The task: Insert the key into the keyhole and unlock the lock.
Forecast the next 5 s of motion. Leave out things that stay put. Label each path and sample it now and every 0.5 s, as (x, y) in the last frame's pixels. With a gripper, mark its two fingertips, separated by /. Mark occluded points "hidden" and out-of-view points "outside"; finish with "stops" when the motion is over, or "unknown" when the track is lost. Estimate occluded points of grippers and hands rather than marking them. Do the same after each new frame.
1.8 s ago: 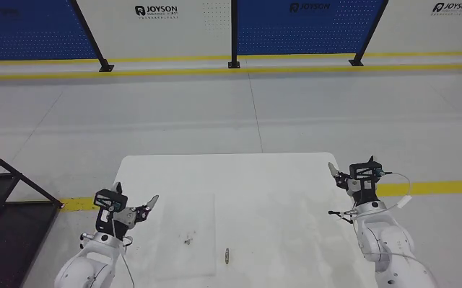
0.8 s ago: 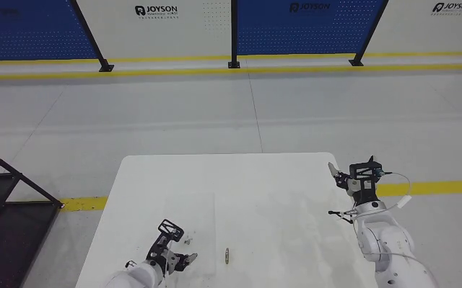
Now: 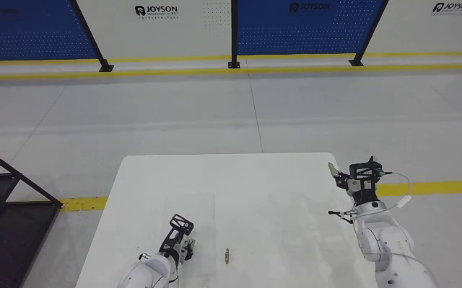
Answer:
small silver key: (188, 241) hidden hidden hidden (183, 236) (182, 238) (180, 241) (179, 243) (179, 243) (182, 242) (187, 238)
brass padlock: (227, 256) (227, 256) (227, 256) (227, 256) (227, 256) (227, 256) (227, 256) (227, 256) (226, 256) (230, 240) (236, 227)
robot's left gripper: (181, 235)/(196, 244) (186, 237)/(191, 241) (187, 237)/(188, 237) (182, 238)/(182, 238) (183, 230)/(184, 231) (179, 243)/(179, 244) (177, 243)/(177, 243) (177, 243)/(177, 243) (177, 243)/(177, 243) (177, 243)/(177, 243) (185, 233)/(185, 233)
robot's right gripper: (326, 165)/(373, 159) (326, 165)/(373, 159) (326, 165)/(373, 159) (326, 165)/(373, 159) (326, 165)/(373, 159) (300, 186)/(343, 173) (234, 268)/(263, 232) (218, 281)/(243, 247) (219, 264)/(231, 249) (223, 245)/(223, 244) (237, 224)/(237, 223)

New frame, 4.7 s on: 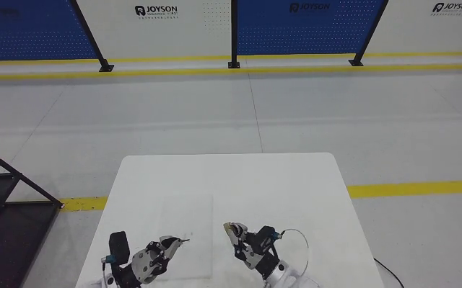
small silver key: (183, 240) (190, 237) (196, 233) (203, 231) (214, 233) (216, 233) (216, 231) (218, 229) stops
brass padlock: (232, 229) (238, 226) (244, 223) (248, 223) (235, 227) (233, 228) stops
robot's left gripper: (180, 239)/(180, 240) (190, 233)/(190, 233) (190, 233)/(190, 233) (195, 230)/(195, 230) (206, 232)/(206, 232) (206, 229)/(206, 229) (206, 227)/(206, 227) (209, 225)/(209, 226) (213, 224)/(213, 231) (207, 215)/(205, 248) (212, 227)/(212, 233)
robot's right gripper: (229, 228)/(229, 227) (238, 223)/(238, 222) (238, 223)/(238, 222) (244, 221)/(244, 221) (232, 225)/(232, 224) stops

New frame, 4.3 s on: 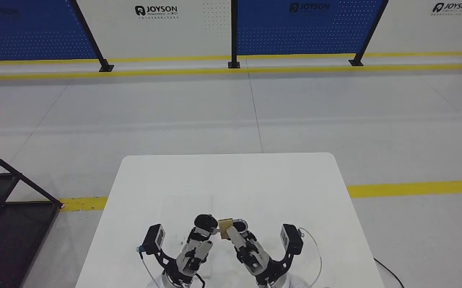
robot's left gripper: (209, 215)/(208, 247) (211, 223)/(211, 236) (212, 230)/(212, 231) (215, 232)/(215, 232) (217, 239)/(217, 239) (210, 220)/(218, 255) (212, 232)/(211, 251) (216, 231)/(214, 246) (218, 234)/(217, 245) (218, 239)/(218, 240) (217, 238)/(217, 239)

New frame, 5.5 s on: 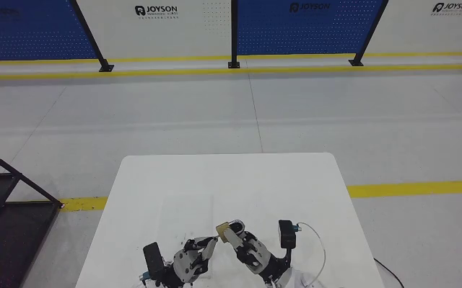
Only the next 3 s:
small silver key: (219, 236) (220, 231) (221, 227) (203, 243) (191, 254) (195, 252) (198, 251)
brass padlock: (230, 230) (231, 225) (233, 221) (210, 235) (193, 246) (197, 244) (203, 243)
robot's left gripper: (215, 237)/(215, 238) (216, 237)/(217, 237) (204, 225)/(219, 244) (152, 225)/(171, 267) (127, 225)/(149, 261) stops
robot's right gripper: (224, 228)/(224, 228) (224, 228)/(224, 228) (228, 223)/(228, 223) (203, 233)/(203, 233) (183, 253)/(185, 252) (174, 265)/(203, 243) (180, 261)/(208, 233)

